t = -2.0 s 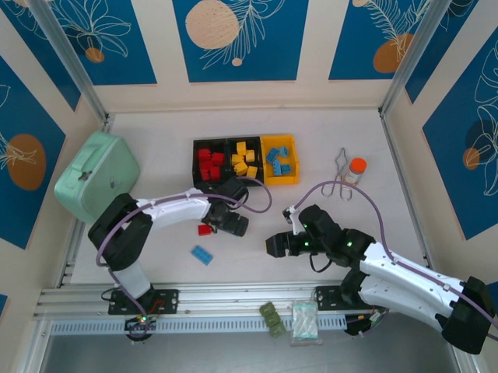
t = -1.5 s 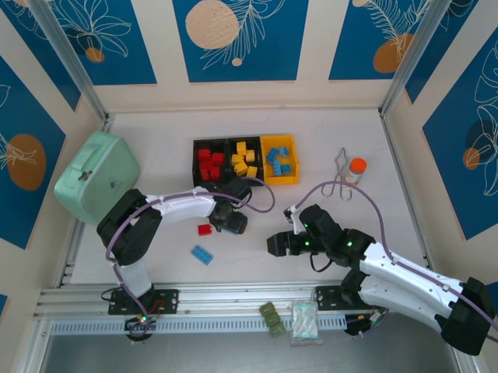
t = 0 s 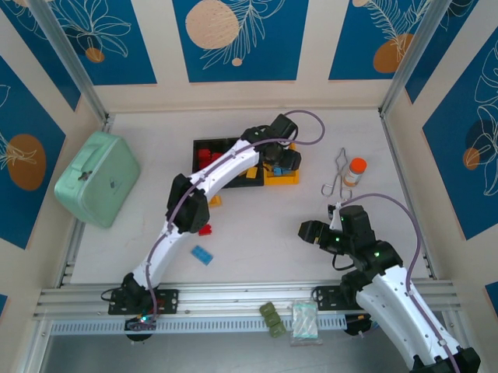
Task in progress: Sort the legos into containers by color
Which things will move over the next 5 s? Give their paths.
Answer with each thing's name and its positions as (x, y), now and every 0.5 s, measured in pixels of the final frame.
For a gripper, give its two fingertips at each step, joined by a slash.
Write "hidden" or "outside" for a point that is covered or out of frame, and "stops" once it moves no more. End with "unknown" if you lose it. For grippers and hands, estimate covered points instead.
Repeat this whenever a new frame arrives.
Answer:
blue lego brick: (202, 255) (202, 255) (202, 255) (202, 255) (202, 255) (201, 256) (199, 257) (200, 256) (229, 225) (258, 194) (278, 171)
robot's left gripper: (279, 160)/(293, 164) (277, 154)/(293, 158) (275, 155)/(292, 160) (234, 181)/(253, 185) (191, 227)/(212, 228) (184, 256)/(205, 252) (193, 256)/(207, 251) (197, 253)/(205, 251) (225, 221)/(232, 221) (255, 192)/(262, 192) (278, 168)/(285, 168)
robot's right gripper: (300, 230)/(315, 236) (301, 230)/(315, 236) (300, 230)/(315, 237) (283, 234)/(298, 236) (259, 230)/(276, 229) (266, 230)/(283, 230) (270, 231)/(286, 232) (273, 231)/(289, 232) (281, 224)/(296, 226) (292, 219)/(306, 224) (295, 222)/(309, 227)

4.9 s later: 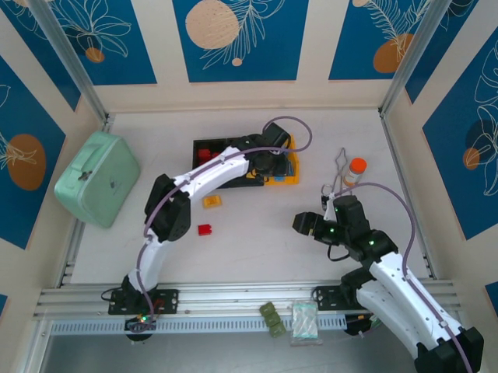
blue lego brick: (279, 173) (278, 159) stops
red lego brick: (205, 229) (205, 229) (205, 229) (205, 229) (205, 229) (205, 229) hidden hidden hidden hidden (218, 160)
robot's left gripper: (276, 171)/(284, 171) (277, 151)/(284, 151) (271, 146)/(286, 145) (259, 160)/(275, 162) (221, 194)/(238, 197) (194, 217)/(213, 216) (192, 227)/(212, 226) (195, 229)/(206, 228) (199, 222)/(208, 221) (206, 181)/(216, 180) (210, 158)/(219, 157)
robot's right gripper: (295, 221)/(309, 227) (296, 226)/(311, 232) (298, 226)/(312, 233) (295, 228)/(310, 234) (274, 227)/(290, 229) (249, 225)/(265, 220) (243, 226)/(259, 219) (247, 228)/(263, 221) (248, 229)/(263, 223) (250, 225)/(265, 220) (250, 222)/(266, 218)

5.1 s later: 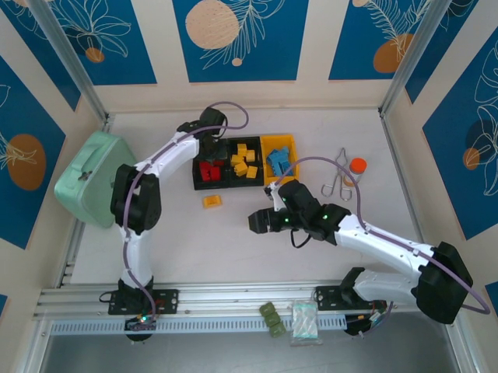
yellow lego brick: (212, 201) (212, 201) (212, 201) hidden hidden hidden hidden hidden hidden hidden (242, 170)
robot's left gripper: (211, 157)/(220, 156) (207, 159)/(221, 158) (201, 158)/(216, 157) (185, 198)/(204, 196) (191, 216)/(216, 213) (197, 208)/(222, 206) (201, 205)/(219, 203) (203, 205)/(219, 203) (206, 201)/(222, 200) (231, 173)/(248, 173) (243, 162)/(259, 161)
robot's right gripper: (251, 221)/(267, 217) (255, 221)/(271, 217) (256, 221)/(272, 217) (248, 223)/(267, 218) (241, 225)/(261, 219) (244, 227)/(263, 222) (252, 224)/(270, 221) (254, 224)/(271, 221) (258, 220)/(276, 218) (267, 220)/(284, 219) (272, 220)/(289, 220)

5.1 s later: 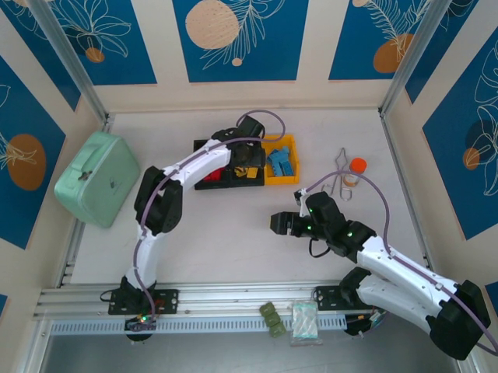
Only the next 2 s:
robot's left gripper: (243, 161)/(259, 161) (240, 159)/(260, 159) (227, 163)/(248, 163) (192, 179)/(220, 182) (140, 190)/(169, 187)
robot's right gripper: (273, 220)/(290, 220) (274, 221)/(292, 221) (274, 220)/(292, 221) (265, 206)/(289, 204) (299, 176)/(328, 177)

